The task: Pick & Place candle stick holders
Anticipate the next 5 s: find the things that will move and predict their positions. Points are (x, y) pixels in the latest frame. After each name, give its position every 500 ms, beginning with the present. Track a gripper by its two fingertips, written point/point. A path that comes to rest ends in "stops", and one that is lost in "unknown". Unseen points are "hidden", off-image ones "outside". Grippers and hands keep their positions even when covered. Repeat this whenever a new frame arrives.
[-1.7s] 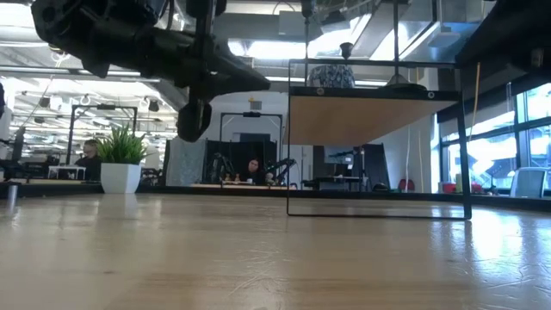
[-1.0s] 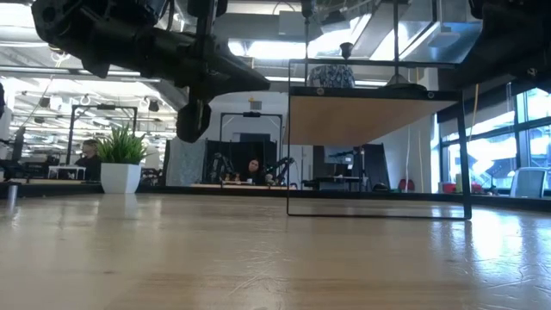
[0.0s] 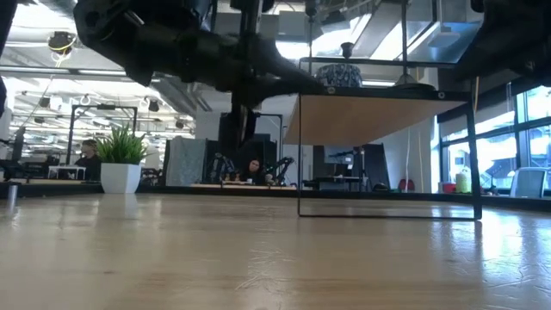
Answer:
robot's left gripper: (321, 87)/(321, 87) (319, 92)/(319, 91) (316, 99)/(316, 99) (314, 103)/(314, 103) (307, 98)/(307, 98) (271, 53)/(271, 53) (270, 49)/(270, 49) (265, 45)/(265, 45) (268, 36)/(268, 36) stops
robot's right gripper: (454, 69)/(454, 69) (450, 57)/(450, 57) (451, 57)/(451, 57) (451, 57)/(451, 57) (459, 60)/(459, 60) (530, 96)/(530, 96) (503, 85)/(503, 85) (492, 73)/(492, 73) (487, 76)/(487, 76) (475, 73)/(475, 73) (466, 70)/(466, 70)

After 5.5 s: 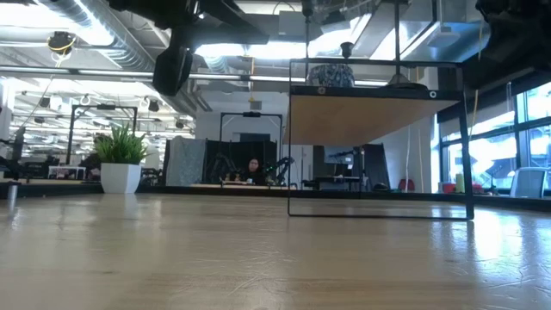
robot's left gripper: (267, 38)/(267, 38) (278, 5)/(279, 5) outside outside outside outside outside (264, 6)/(264, 6) (264, 17)/(264, 17) stops
robot's right gripper: (471, 77)/(471, 77) (456, 14)/(456, 14) outside outside outside outside outside outside outside (493, 7)/(493, 7) (482, 36)/(482, 36)

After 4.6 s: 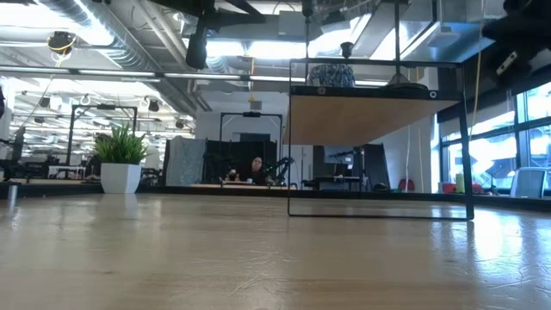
robot's left gripper: (265, 20)/(265, 20) (267, 19)/(267, 19) (267, 17)/(267, 17) (268, 16)/(268, 16) (269, 15)/(269, 15) (269, 11)/(269, 10) (268, 9)/(268, 9) (269, 8)/(269, 8) (270, 3)/(270, 2) outside outside
robot's right gripper: (488, 19)/(488, 19) (483, 36)/(483, 36) (476, 43)/(476, 43) (461, 50)/(461, 50) (450, 59)/(450, 59) (435, 68)/(435, 68) (423, 82)/(423, 82) (422, 94)/(422, 94) stops

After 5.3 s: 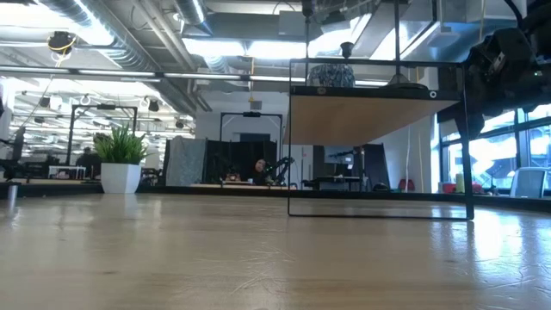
robot's left gripper: outside outside outside (123, 1)/(123, 1) (129, 32)/(129, 32) (129, 50)/(128, 50) (125, 64)/(125, 64) (132, 60)/(132, 60) (132, 61)/(132, 61) (135, 69)/(135, 69) (135, 69)/(135, 69)

